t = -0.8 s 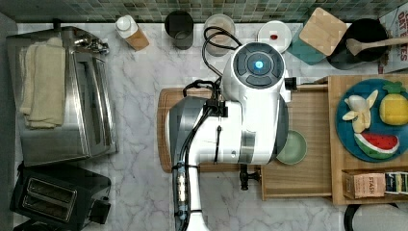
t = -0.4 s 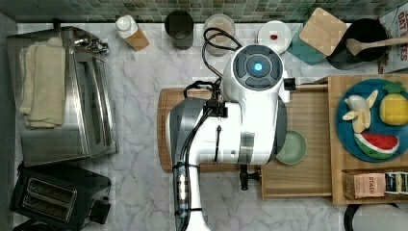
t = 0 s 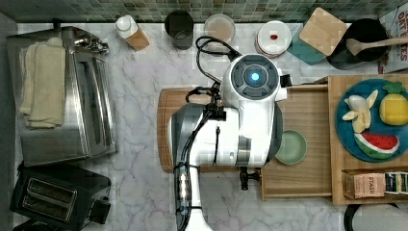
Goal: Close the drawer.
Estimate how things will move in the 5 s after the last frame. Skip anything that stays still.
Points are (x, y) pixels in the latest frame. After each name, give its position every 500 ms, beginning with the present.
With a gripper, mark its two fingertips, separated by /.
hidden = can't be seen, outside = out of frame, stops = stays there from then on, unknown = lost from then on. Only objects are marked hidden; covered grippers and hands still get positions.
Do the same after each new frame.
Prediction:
wooden drawer with black handle: (292, 141) (292, 141) (292, 141) (292, 141) (292, 141) (292, 141) (292, 141) (292, 141) (304, 141) (318, 140) (340, 139)
small green bowl: (289, 147) (289, 147) (289, 147) (289, 147) (289, 147) (289, 147) (289, 147) (289, 147) (301, 146) (314, 146) hidden
gripper: (235, 105)/(230, 102) (220, 107)/(215, 105) (203, 116)/(197, 116) (208, 125)/(202, 126) (210, 122)/(204, 122) (210, 130)/(205, 130) (211, 139)/(207, 139) (230, 142)/(225, 143) (252, 145)/(247, 145) (264, 144)/(259, 145) (293, 142)/(288, 143)

